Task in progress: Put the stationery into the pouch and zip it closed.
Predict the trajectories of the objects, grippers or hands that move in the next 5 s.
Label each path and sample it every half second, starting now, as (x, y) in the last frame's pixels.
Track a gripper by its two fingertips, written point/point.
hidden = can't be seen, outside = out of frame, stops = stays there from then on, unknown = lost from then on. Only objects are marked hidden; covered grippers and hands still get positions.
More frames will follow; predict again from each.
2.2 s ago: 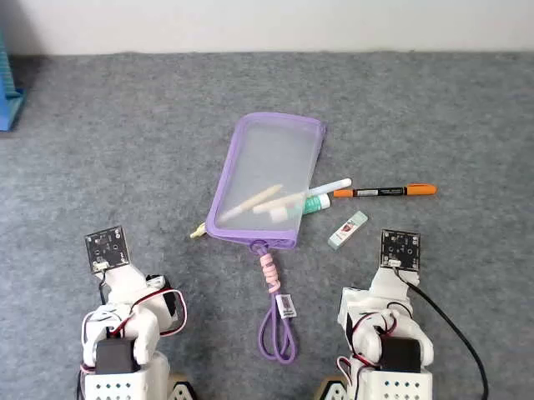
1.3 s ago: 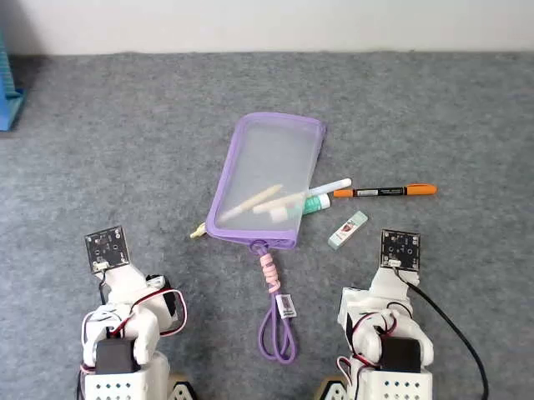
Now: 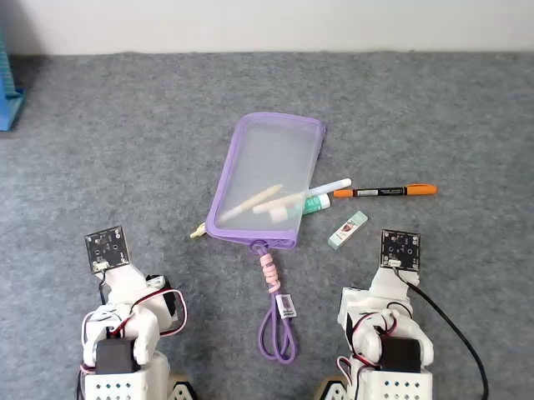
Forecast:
right gripper: (360, 317)/(368, 317) (369, 308)/(377, 306) (328, 292)/(338, 287) (290, 277)/(302, 269) (265, 269)/(285, 254) (260, 271)/(282, 255) (262, 275)/(283, 260) (261, 269)/(279, 255) (262, 269)/(275, 260) (266, 268)/(276, 260) (273, 263)/(283, 256)

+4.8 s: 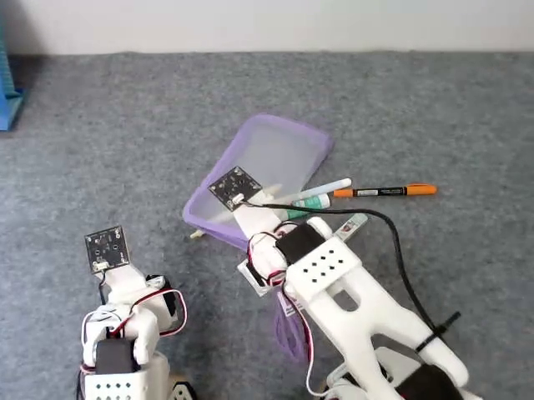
purple mesh zipper pouch: (259, 184) (259, 186) (258, 186) (257, 185) (264, 180) (276, 169) (253, 167) (237, 163) (251, 189) (259, 202) (284, 187)
yellow click pen: (236, 212) (236, 212) (236, 212) (236, 212) (236, 212) (235, 213) (235, 211) (225, 191) hidden (224, 191) (224, 191)
left gripper: (143, 315)/(151, 313) (143, 315)/(151, 313) (143, 315)/(151, 313) (143, 315)/(151, 313) (143, 315)/(151, 313) (143, 315)/(151, 313) (143, 315)/(151, 313) (143, 315)/(151, 313) (143, 315)/(151, 313) (142, 310)/(152, 309) (108, 261)/(128, 258)
right gripper: (269, 263)/(279, 256) (279, 262)/(290, 255) (277, 251)/(286, 243) (274, 240)/(283, 231) (285, 200)/(294, 190) (309, 124)/(318, 115) (275, 104)/(284, 95) (266, 195)/(273, 185) (265, 227)/(272, 217) (271, 226)/(278, 216) (313, 187)/(321, 177)

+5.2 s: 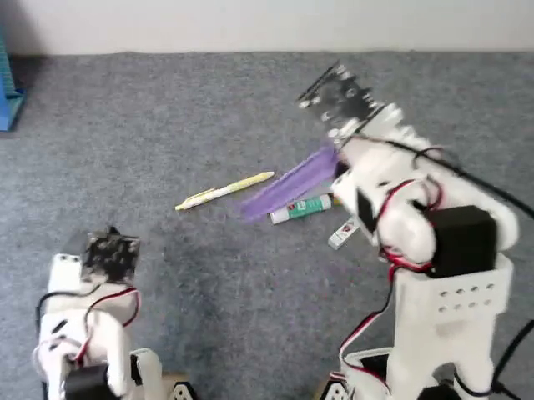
purple mesh zipper pouch: (300, 177) (307, 159) (281, 170) (268, 194) (268, 202) (267, 204) (255, 220) (241, 231) (238, 226) (237, 229) (236, 234)
green and white glue stick: (300, 208) (300, 208) (300, 208) hidden hidden hidden hidden hidden hidden (309, 198) (310, 202)
left gripper: (85, 230)/(112, 226) (44, 237)/(76, 231) (42, 256)/(78, 248) (40, 261)/(103, 252) (94, 223)/(169, 232) (153, 187)/(222, 212) (174, 197)/(219, 213) (183, 222)/(199, 227) (181, 237)/(188, 240) stops
right gripper: (339, 163)/(346, 153) (327, 85)/(336, 75) (286, 103)/(294, 92) (252, 185)/(258, 173) (243, 211)/(249, 199) (240, 213)/(246, 202) (244, 223)/(250, 211) (272, 238)/(278, 226) (321, 241)/(328, 230) (353, 234)/(364, 224) (378, 237)/(398, 231)

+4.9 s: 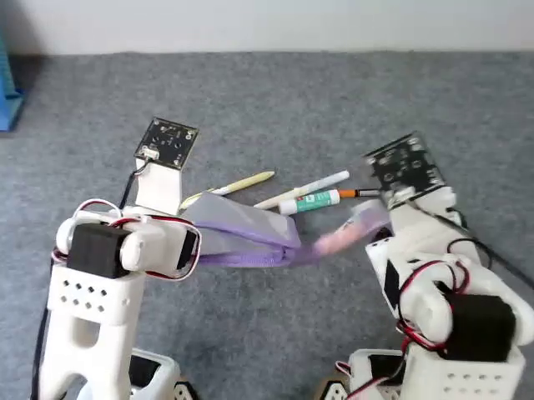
purple mesh zipper pouch: (236, 233) (236, 235) (173, 222) (167, 222) (168, 224) (168, 227) (168, 225) (168, 224) (171, 213) (173, 201) (173, 190)
pale green eraser: (348, 230) (348, 230) (348, 230) (348, 230) (348, 230) (348, 230) (341, 217) (334, 205) (303, 189) (246, 174) (157, 160)
left gripper: (179, 238)/(185, 242) (179, 238)/(185, 242) (115, 233)/(122, 233) (112, 237)/(118, 237) (113, 236)/(120, 235) (113, 235)/(120, 234) (114, 234)/(121, 233) (114, 233)/(121, 231) (117, 218)/(124, 216) (119, 202)/(125, 200) (117, 191)/(124, 188)
right gripper: (377, 233)/(395, 225) (382, 254)/(409, 254) (377, 247)/(406, 248) (372, 228)/(400, 231) (345, 210)/(371, 217) (335, 216)/(364, 226) (332, 206)/(354, 214) (329, 197)/(345, 202) (294, 191)/(315, 187) (233, 182)/(258, 171) (145, 169)/(166, 153)

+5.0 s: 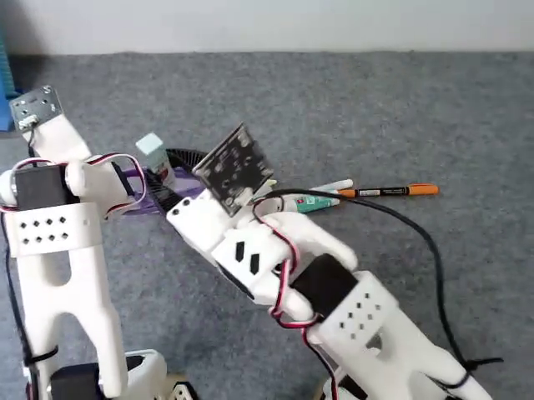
orange and black marker: (388, 191) (388, 191) (388, 191) (388, 191) (388, 191) (388, 191) (388, 191) (389, 197) (396, 190) (382, 188) (279, 174)
right gripper: (145, 169)/(166, 153) (173, 169)/(194, 154) (201, 169)/(221, 154) (229, 169)/(249, 154) (285, 172)/(305, 169) (341, 175)/(362, 184) (396, 177)/(419, 198) (405, 183)/(418, 197) (413, 169)/(422, 178) (396, 151)/(407, 156) (277, 138)/(298, 134)

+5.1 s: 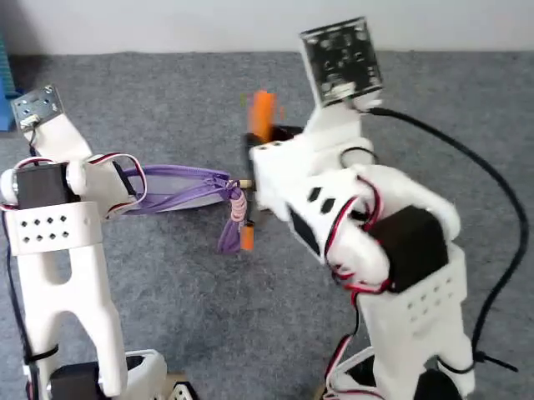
green and white glue stick: hidden (310, 203) (310, 203) (310, 203) (310, 203) (310, 203) (313, 206) (319, 219) (312, 224) (288, 205) (212, 174)
orange and black marker: (255, 170) (165, 143) hidden hidden hidden hidden hidden hidden hidden hidden hidden
right gripper: (248, 136)/(271, 129) (148, 116)/(169, 101) (134, 136)/(162, 115) (200, 146)/(222, 127) (288, 149)/(296, 140) (318, 176)/(336, 183) (313, 185)/(334, 197) (317, 202)/(337, 214) (308, 206)/(326, 213) (282, 183)/(302, 186) (194, 157)/(226, 148)

